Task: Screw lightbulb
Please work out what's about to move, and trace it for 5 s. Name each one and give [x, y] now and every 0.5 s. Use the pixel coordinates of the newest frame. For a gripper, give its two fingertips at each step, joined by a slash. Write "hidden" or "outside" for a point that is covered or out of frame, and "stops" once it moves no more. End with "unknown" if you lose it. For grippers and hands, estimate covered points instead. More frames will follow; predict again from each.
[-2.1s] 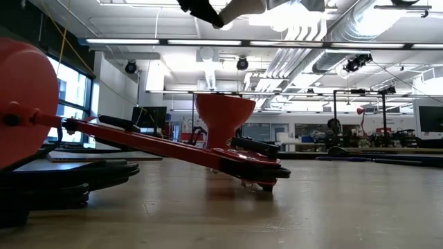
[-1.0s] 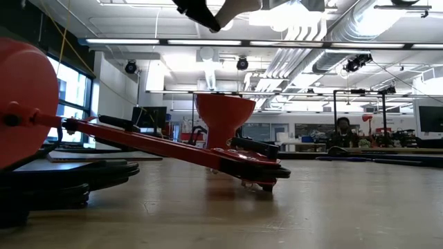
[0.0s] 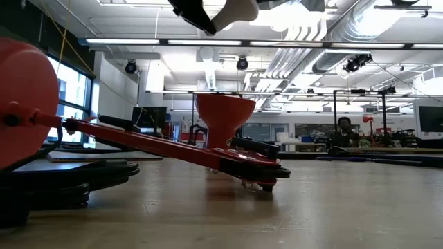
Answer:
white lightbulb: [235, 10] hidden hidden hidden hidden [232, 1] [234, 1] [236, 1] [238, 1] [245, 8] [247, 22]
robot's left gripper: [215, 20]/[215, 19] outside outside outside outside [210, 8]/[211, 7] [217, 4]/[217, 5] [217, 10]/[216, 11] [211, 12]/[210, 10] [234, 18]/[236, 12] [225, 42]/[227, 36]
robot's right gripper: outside/[241, 9] outside outside/[267, 6] outside/[274, 13] [275, 0]/[277, 16] outside outside outside outside/[271, 4] outside outside

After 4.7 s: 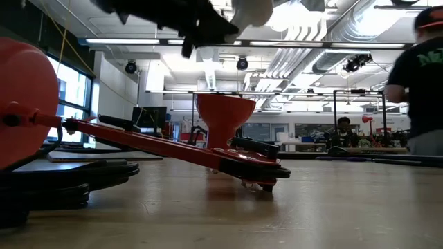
white lightbulb: [249, 12] [246, 28] [243, 43] [239, 59] [241, 59] [247, 66] [260, 92] [255, 95] stops
robot's left gripper: [235, 27]/[238, 20] [219, 52]/[221, 47] [218, 77]/[219, 74] [231, 79]/[232, 76] [234, 80]/[236, 77] [235, 79]/[236, 77] [236, 75]/[238, 71] [229, 67]/[231, 63] [194, 44]/[196, 35] [184, 92]/[184, 91] [196, 101]/[196, 101]
robot's right gripper: outside outside/[268, 3] outside/[249, 18] [241, 22]/[245, 29] [252, 35]/[252, 35] [242, 36]/[242, 36] [233, 52]/[233, 52] [239, 35]/[239, 35] [290, 36]/[290, 36] [299, 91]/[299, 91] [288, 93]/[288, 93]

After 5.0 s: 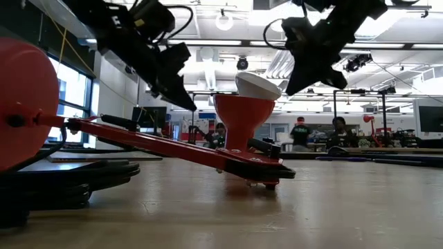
white lightbulb: [254, 95] [246, 96] [242, 96] [243, 96] [239, 97] [231, 100] [222, 102] [217, 104] stops
red desk lamp: [144, 124] [143, 124] [143, 124] [143, 124] [141, 124] [137, 124] [134, 123] stops
robot's left gripper: [196, 101]/[196, 101] [204, 103]/[204, 103] [204, 100]/[204, 100] [171, 70]/[171, 70] [227, 66]/[227, 66] [250, 99]/[250, 99] [254, 111]/[254, 111] [240, 85]/[240, 85] [225, 92]/[225, 92] [220, 101]/[220, 101] [219, 128]/[219, 128]
robot's right gripper: [288, 93]/[288, 93] [274, 96]/[274, 96] [271, 63]/[271, 63] [261, 49]/[261, 49] [263, 51]/[263, 51] stops

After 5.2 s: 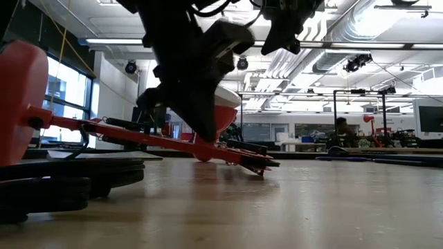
white lightbulb: [217, 105] [217, 100] [210, 98] [210, 97] [211, 97] [212, 97] [214, 98] [216, 98] [217, 98] [215, 97] [207, 95]
red desk lamp: [132, 122] [112, 127] [99, 129] [97, 129] [97, 129] [98, 130] [98, 130] [99, 130] [98, 130] [92, 130] [87, 129]
robot's left gripper: [213, 126]/[213, 126] [156, 135]/[156, 135] [119, 128]/[119, 128] [167, 57]/[167, 57] [224, 96]/[224, 96] [208, 112]/[208, 112] [207, 130]/[207, 130] [205, 129]/[205, 129] [203, 155]/[203, 155] [208, 151]/[208, 151] [209, 81]/[209, 81]
robot's right gripper: [263, 54]/[263, 54] [263, 54]/[263, 54] [273, 58]/[273, 58] [273, 58]/[273, 58] [270, 57]/[270, 57] [270, 57]/[270, 57] [269, 56]/[269, 56] [269, 55]/[269, 55] [271, 42]/[271, 42] [264, 24]/[264, 24] [260, 45]/[260, 45]

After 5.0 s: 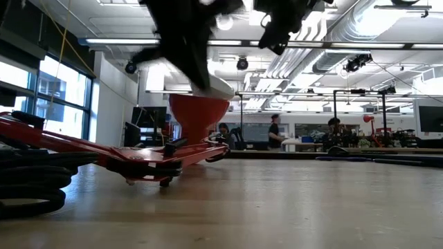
white lightbulb: [207, 95] [207, 95] [207, 95] [217, 94] [239, 92] [239, 92] [258, 94] [273, 96] stops
red desk lamp: [87, 129] [87, 129] [87, 129] [92, 130] [105, 130] [105, 130] [125, 127] [146, 126] [150, 125] stops
robot's left gripper: [209, 81]/[209, 81] [144, 68]/[144, 68] [166, 105]/[166, 105] [177, 100]/[177, 100] [196, 104]/[196, 104] [197, 106]/[197, 106] [224, 100]/[224, 100] [233, 102]/[233, 102] [226, 87]/[226, 87] [260, 96]/[260, 96] [278, 119]/[278, 119]
robot's right gripper: [260, 45]/[260, 45] [235, 50]/[235, 50] [251, 52]/[251, 52] [276, 43]/[276, 43] [280, 43]/[280, 43] [280, 47]/[280, 47] [284, 48]/[284, 48] [303, 36]/[303, 36] [288, 60]/[288, 60] [285, 66]/[285, 66] [286, 65]/[286, 65]

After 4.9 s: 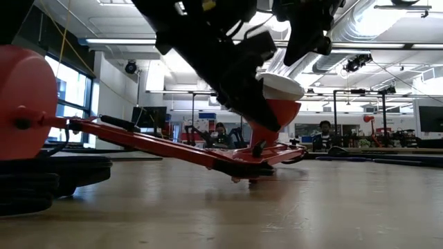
white lightbulb: [276, 97] [278, 98] [278, 98] [278, 98] [279, 98] [280, 97] [284, 97] [286, 97] stops
red desk lamp: [150, 125] [153, 125] [153, 125] [153, 125] [155, 125] [155, 125] [158, 125] stops
robot's left gripper: [281, 115]/[281, 115] [286, 84]/[286, 84] [264, 77]/[264, 77] [286, 107]/[286, 107] [288, 98]/[288, 98] [287, 113]/[287, 113] [287, 129]/[287, 129] [295, 118]/[295, 118] [291, 141]/[291, 141] [288, 148]/[288, 148] [286, 150]/[286, 150]
robot's right gripper: [286, 65]/[286, 65] [287, 64]/[287, 64] [287, 67]/[287, 67] [283, 69]/[283, 69] [282, 69]/[282, 69] [281, 68]/[281, 68] [276, 65]/[276, 65] [276, 65]/[276, 65] [275, 65]/[275, 65] [296, 40]/[296, 40] [293, 67]/[293, 67]

